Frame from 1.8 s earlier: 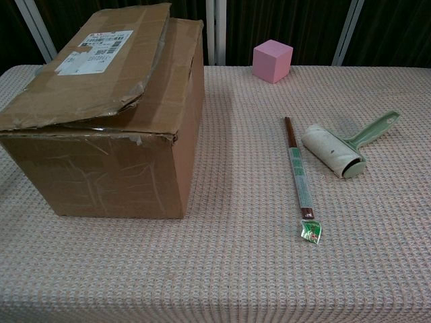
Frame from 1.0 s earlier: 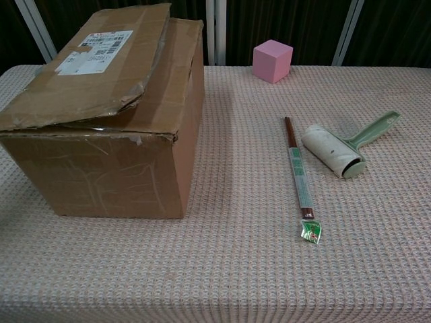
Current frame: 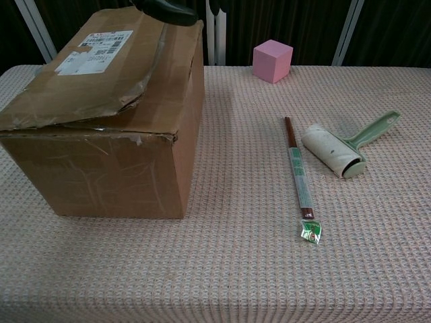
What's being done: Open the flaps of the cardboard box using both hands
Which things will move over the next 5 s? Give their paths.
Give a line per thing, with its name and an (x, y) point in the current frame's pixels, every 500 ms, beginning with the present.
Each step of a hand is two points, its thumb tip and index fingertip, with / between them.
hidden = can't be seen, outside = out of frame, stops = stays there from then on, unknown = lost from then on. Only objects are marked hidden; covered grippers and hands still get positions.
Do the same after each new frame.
cardboard box: (110, 116) (110, 116) (110, 116) (107, 115) (98, 110) (102, 115) stops
left robot hand: (195, 19)/(215, 13) (183, 42)/(198, 44) (170, 59)/(177, 66) (153, 49)/(151, 58) outside outside outside outside outside outside outside
right robot hand: outside outside outside outside outside outside outside outside (58, 52)/(32, 42) (58, 70)/(37, 62) (61, 89)/(35, 82)

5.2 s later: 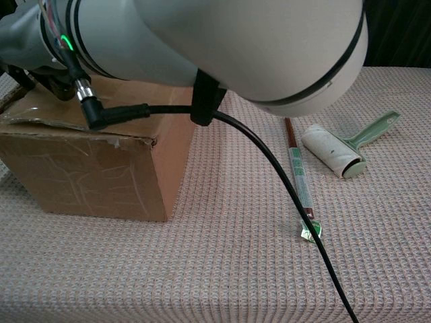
cardboard box: (103, 116) (110, 116) (110, 112) (110, 115) (128, 111) (123, 121) stops
right robot hand: (63, 94)/(32, 87) (63, 80)/(43, 81) outside outside outside outside (179, 36)/(139, 40) (153, 60)/(121, 61) (136, 67)/(106, 70) (134, 61)/(106, 67) (133, 44)/(109, 53)

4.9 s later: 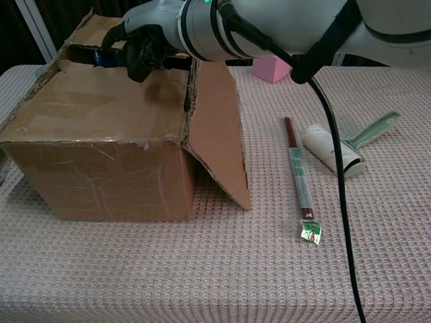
cardboard box: (123, 122) (122, 121) (117, 116) (115, 115) (114, 115) (115, 119) (121, 142) (121, 145) (121, 145) (121, 145) (119, 135)
left robot hand: outside outside outside outside outside outside outside outside (98, 28)/(114, 0) (122, 67)/(135, 5) (126, 15)/(132, 0)
right robot hand: (131, 51)/(106, 59) (138, 25)/(118, 37) outside outside outside outside outside outside outside outside outside

